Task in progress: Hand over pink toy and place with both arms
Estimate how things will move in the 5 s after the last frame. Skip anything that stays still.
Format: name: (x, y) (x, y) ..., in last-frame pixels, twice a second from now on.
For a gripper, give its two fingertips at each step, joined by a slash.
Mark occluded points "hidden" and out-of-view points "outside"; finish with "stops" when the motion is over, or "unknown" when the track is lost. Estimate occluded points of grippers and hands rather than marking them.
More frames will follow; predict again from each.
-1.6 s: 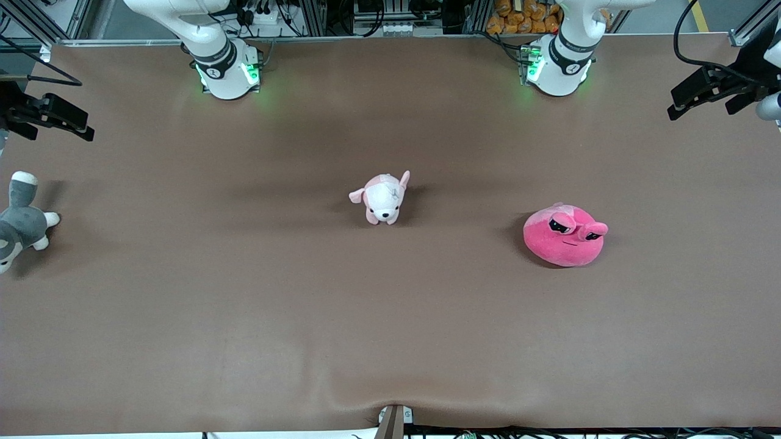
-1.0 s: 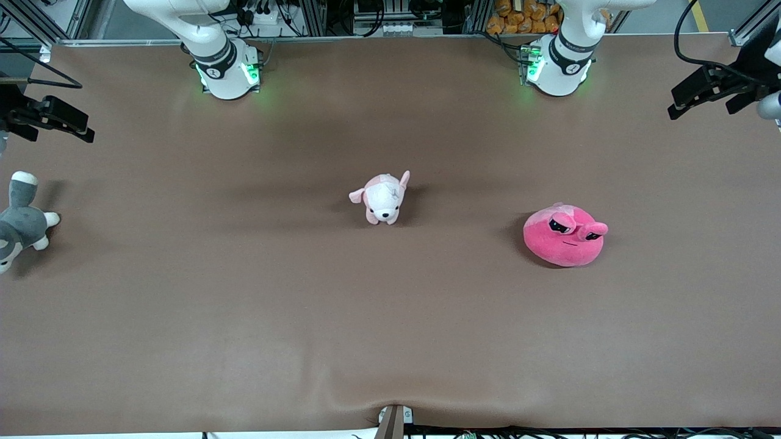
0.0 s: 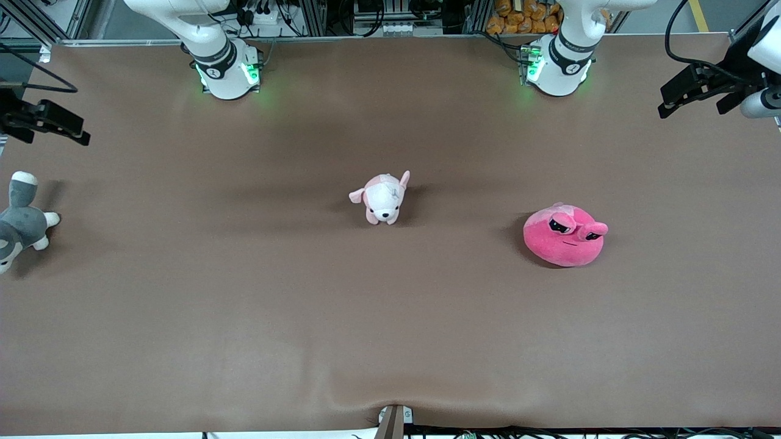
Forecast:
robot's left gripper: (664, 117)/(719, 111) (662, 119)/(716, 113) (660, 123)/(714, 117) (658, 128)/(712, 122) (654, 134)/(706, 129) (650, 139)/(701, 133) (642, 153)/(690, 142) (668, 162)/(713, 147) (658, 191)/(691, 163) (642, 214)/(659, 178) (631, 230)/(639, 194)
robot's right gripper: (35, 139)/(87, 141) (39, 160)/(89, 163) (50, 163)/(101, 164) (50, 162)/(100, 163) (53, 160)/(103, 161) (58, 162)/(108, 163) (64, 163)/(113, 163) (78, 166)/(127, 165) (108, 176)/(154, 173) (119, 201)/(164, 197) (119, 201)/(163, 197)

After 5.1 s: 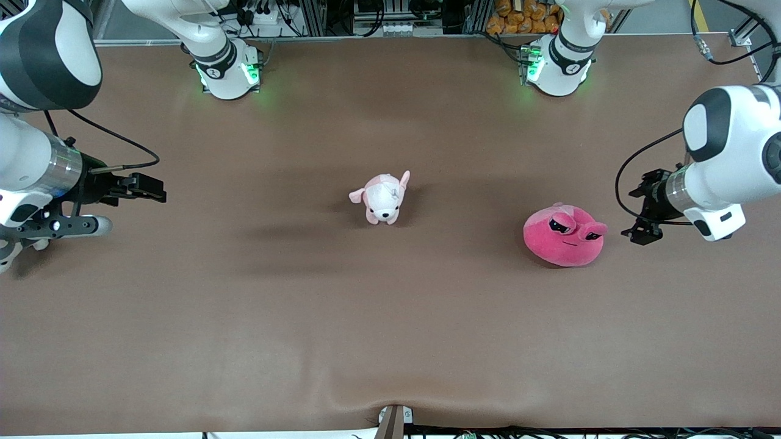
pink round plush toy: (564, 235) (564, 235) (564, 235) (564, 235) (564, 236) (566, 242) (566, 240) (560, 232) (528, 221) (496, 207) (462, 196)
robot's left gripper: (628, 231)/(634, 195) (609, 239)/(609, 202) (603, 240)/(602, 204) (596, 236)/(596, 218) (594, 233)/(594, 223) (592, 232)/(592, 229) (594, 225)/(595, 221) (592, 218)/(592, 213) (567, 207)/(567, 202) (529, 188)/(528, 183) (492, 176)/(491, 171)
robot's right gripper: (119, 201)/(163, 197) (119, 201)/(163, 197) (119, 201)/(163, 197) (120, 201)/(164, 197) (142, 204)/(185, 206) (139, 206)/(182, 208) (140, 206)/(184, 208) (151, 204)/(193, 206) (167, 202)/(206, 202) (212, 210)/(253, 200) (251, 218)/(287, 195)

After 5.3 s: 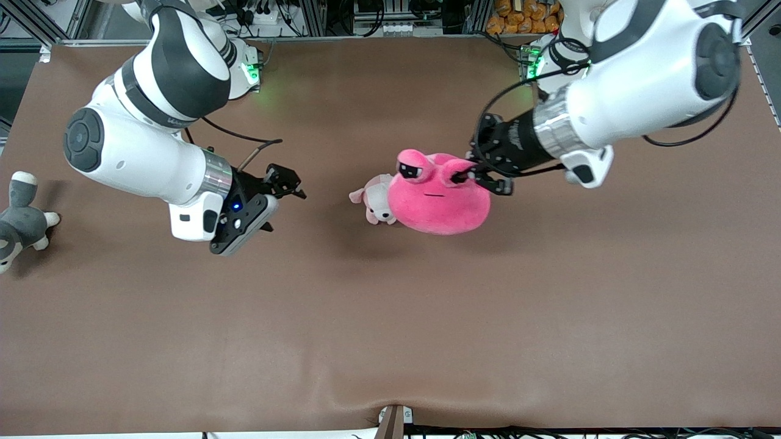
pink round plush toy: (438, 194) (405, 193) (387, 190) (384, 189) (383, 190) (377, 192) (368, 194) (351, 214) (276, 243) (205, 253) (182, 242)
robot's left gripper: (461, 171)/(460, 166) (422, 169)/(420, 164) (398, 168)/(397, 162) (396, 167)/(395, 162) (396, 168)/(395, 163) (398, 169)/(397, 164) (403, 175)/(401, 167) (443, 200)/(437, 161) (486, 216)/(492, 173) (519, 213)/(539, 176) (572, 191)/(609, 164)
robot's right gripper: (272, 226)/(302, 195) (317, 208)/(337, 165) (338, 184)/(354, 137) (347, 179)/(359, 135) (346, 183)/(359, 140) (353, 175)/(360, 152) (353, 170)/(355, 165) (323, 191)/(325, 186) (240, 223)/(243, 219) (162, 238)/(164, 233) (127, 240)/(128, 236)

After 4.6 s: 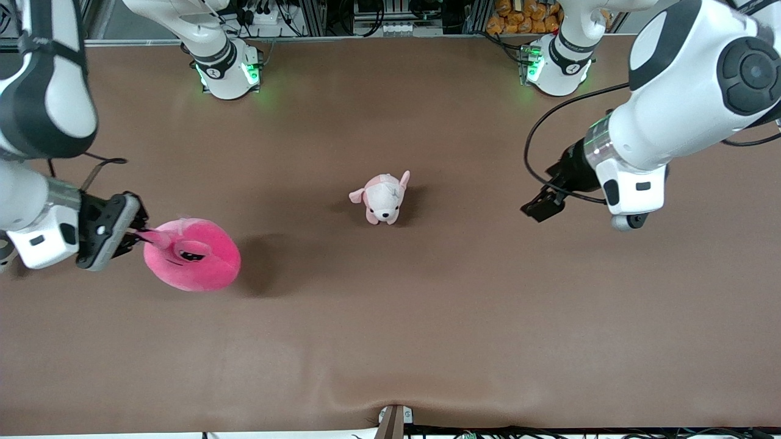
pink round plush toy: (192, 254) (180, 239) (173, 231) stops
robot's left gripper: (528, 211)/(551, 175) (586, 188)/(624, 161) (650, 175)/(696, 157) (678, 170)/(727, 157) (669, 159)/(721, 150) (666, 145)/(718, 136) (668, 146)/(720, 136) (664, 149)/(715, 140) (660, 152)/(712, 144) (665, 153)/(716, 144) (669, 152)/(720, 143)
robot's right gripper: (152, 239)/(154, 234) (128, 237)/(129, 233) (137, 225)/(137, 221) (136, 241)/(137, 215) (108, 249)/(120, 212) (83, 243)/(107, 207) (37, 212)/(78, 187) (23, 172)/(71, 160) (38, 141)/(87, 141) stops

